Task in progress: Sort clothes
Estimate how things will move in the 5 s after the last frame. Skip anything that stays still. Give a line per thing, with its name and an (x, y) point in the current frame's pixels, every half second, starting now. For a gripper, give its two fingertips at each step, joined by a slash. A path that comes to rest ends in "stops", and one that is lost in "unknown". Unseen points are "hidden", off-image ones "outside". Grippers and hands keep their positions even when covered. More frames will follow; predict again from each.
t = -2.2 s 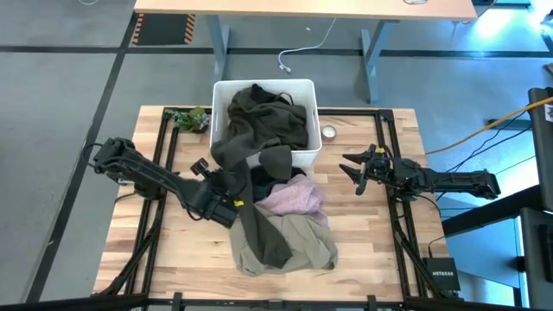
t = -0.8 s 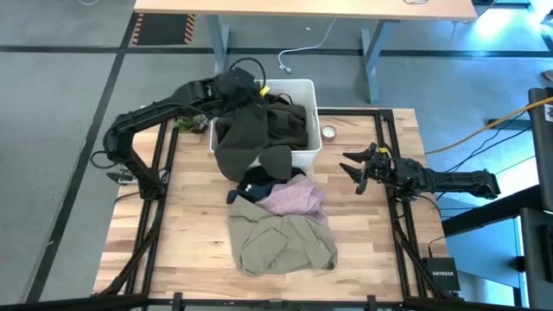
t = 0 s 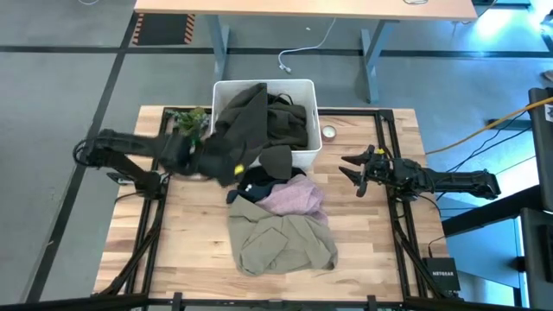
robot's left gripper: (223, 147)/(229, 155) (215, 173)/(221, 179) (233, 172)/(238, 179) (254, 166)/(256, 170) (252, 125)/(253, 126) (254, 135)/(259, 144) (255, 170)/(261, 180) (267, 164)/(274, 173) (282, 134)/(290, 143) (282, 136)/(289, 146) (276, 157)/(281, 169)

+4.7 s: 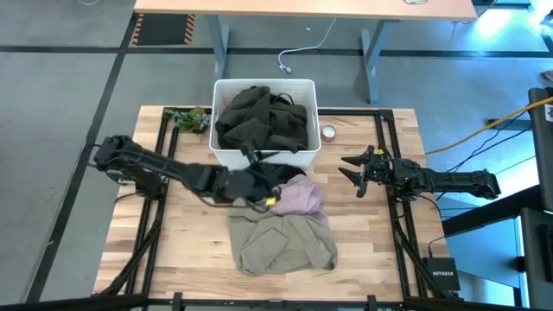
khaki garment: (280, 240) (280, 240) (280, 240) (280, 240) (280, 240) (280, 240) (271, 238) (289, 202) (307, 167) (298, 134) (251, 103)
robot's left gripper: (279, 149)/(285, 161) (277, 161)/(282, 172) (280, 175)/(283, 188) (278, 175)/(281, 187) (271, 173)/(275, 185) (267, 176)/(271, 187) (266, 171)/(270, 183) (264, 171)/(268, 182) (263, 170)/(268, 181) (259, 166)/(265, 176) (259, 170)/(264, 180)
robot's right gripper: (339, 169)/(342, 159) (339, 169)/(342, 159) (339, 178)/(339, 168) (341, 197)/(336, 185) (310, 222)/(307, 208) (287, 227)/(283, 215) (275, 221)/(272, 211) (288, 214)/(288, 214) (312, 156)/(312, 156) (331, 61)/(331, 61) (272, 47)/(272, 47)

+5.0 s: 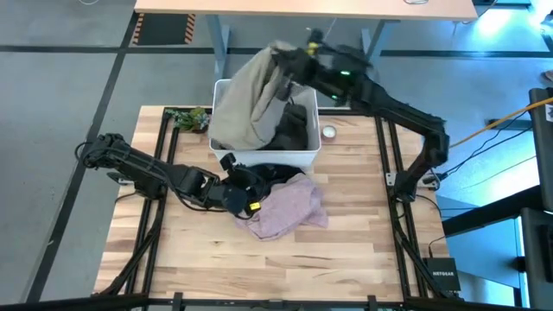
khaki garment: (251, 103) (261, 118) (264, 119) stops
robot's left gripper: (259, 170)/(264, 180) (259, 168)/(265, 178) (259, 169)/(265, 180) (259, 169)/(265, 180) (256, 170)/(262, 180) (252, 173)/(257, 184) (241, 173)/(246, 183) (245, 183)/(248, 194) (247, 177)/(250, 187) (254, 186)/(257, 196) (254, 185)/(256, 195)
robot's right gripper: (272, 47)/(272, 47) (269, 89)/(272, 82) (273, 82)/(281, 63) (281, 94)/(287, 74) (286, 121)/(288, 102) (284, 155)/(281, 135) (287, 166)/(284, 147) (297, 178)/(295, 160) (307, 206)/(304, 189) (302, 210)/(299, 193) (300, 199)/(297, 184)

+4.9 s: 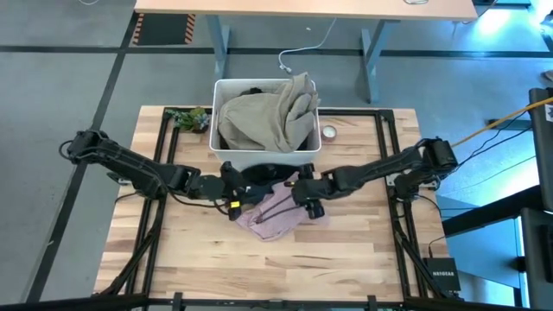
pink shirt: (284, 208) (285, 209) (285, 209) (285, 209) (284, 209) (290, 208) (291, 200) (296, 148) (291, 137) (286, 126) (282, 117)
robot's right gripper: (300, 199)/(297, 183) (303, 201)/(300, 186) (303, 216)/(298, 200) (299, 219)/(292, 205) (295, 214)/(294, 212) (298, 210)/(297, 208) (303, 199)/(302, 196) (316, 143)/(317, 139) (304, 81)/(306, 78) (292, 119)/(293, 116) (295, 109)/(300, 99)

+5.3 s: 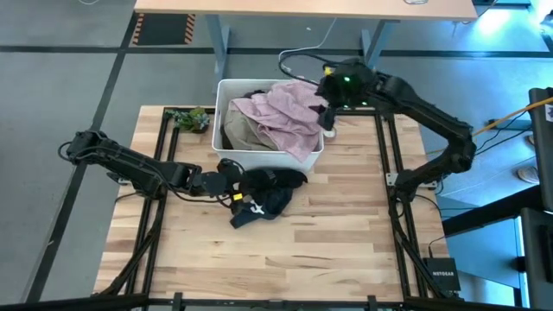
black garment: (274, 179) (274, 179) (272, 179) (270, 181) (268, 182) (294, 152) (288, 130) (285, 124) (286, 125) (287, 128) (290, 132)
robot's right gripper: (309, 110)/(315, 97) (302, 177)/(300, 161) (284, 187)/(284, 173) (281, 181)/(280, 176) (284, 175)/(284, 174) (295, 115)/(295, 115) (304, 78)/(304, 77) (286, 117)/(287, 114) (292, 109)/(298, 95) (286, 119)/(291, 106) (283, 141)/(287, 130)

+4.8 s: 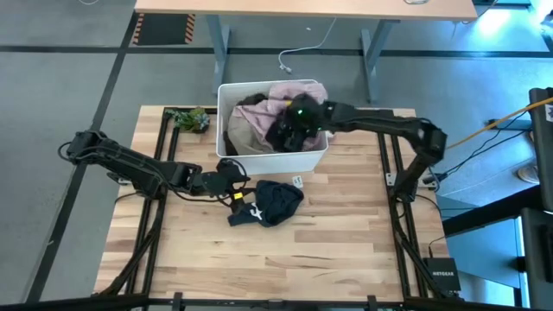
navy garment with white drawstring: (270, 204) (270, 204) (269, 204) (269, 203) (269, 198) (274, 205) (287, 170) (276, 122) (276, 105) (287, 115) (297, 125)
robot's right gripper: (283, 132)/(288, 120) (284, 133)/(288, 121) (290, 180)/(288, 165) (285, 226)/(281, 213) (277, 205)/(275, 194) (283, 203)/(283, 202) (295, 145)/(295, 144) (280, 71)/(281, 70) (290, 85)/(297, 72) (296, 84)/(304, 70) (288, 90)/(297, 73)

